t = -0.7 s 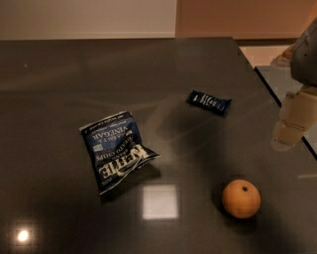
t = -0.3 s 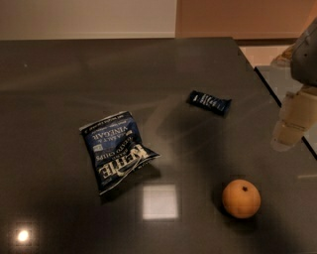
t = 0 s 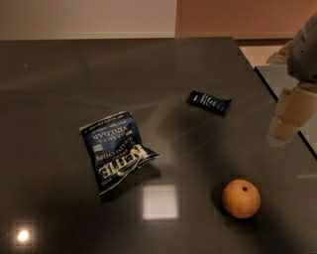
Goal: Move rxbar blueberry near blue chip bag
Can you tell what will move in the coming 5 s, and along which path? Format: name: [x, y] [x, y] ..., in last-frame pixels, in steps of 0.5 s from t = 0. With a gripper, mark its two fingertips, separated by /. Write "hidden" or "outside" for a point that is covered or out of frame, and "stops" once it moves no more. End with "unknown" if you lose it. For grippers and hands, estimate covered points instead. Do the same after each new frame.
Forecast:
dark blue snack bar: [210, 103] [210, 103] [210, 103] [210, 103] [210, 103] [210, 103] [210, 103] [210, 103] [209, 105] [204, 106] [193, 110]
robot gripper: [274, 142]/[269, 61] [256, 132]/[257, 61] [241, 127]/[246, 65] [227, 124]/[236, 71] [217, 124]/[228, 77] [209, 124]/[220, 82] [204, 123]/[214, 88] [202, 118]/[208, 93] [202, 110]/[203, 100] [196, 111]/[198, 99] [186, 115]/[186, 102]

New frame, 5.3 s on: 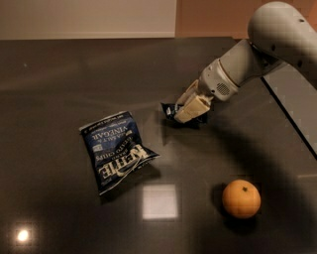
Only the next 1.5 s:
dark blue snack bar: [185, 114] [173, 123] [170, 127] [168, 128]
robot gripper: [178, 120]/[177, 106] [167, 130]/[165, 114] [164, 133]/[162, 118] [163, 135]/[160, 119]

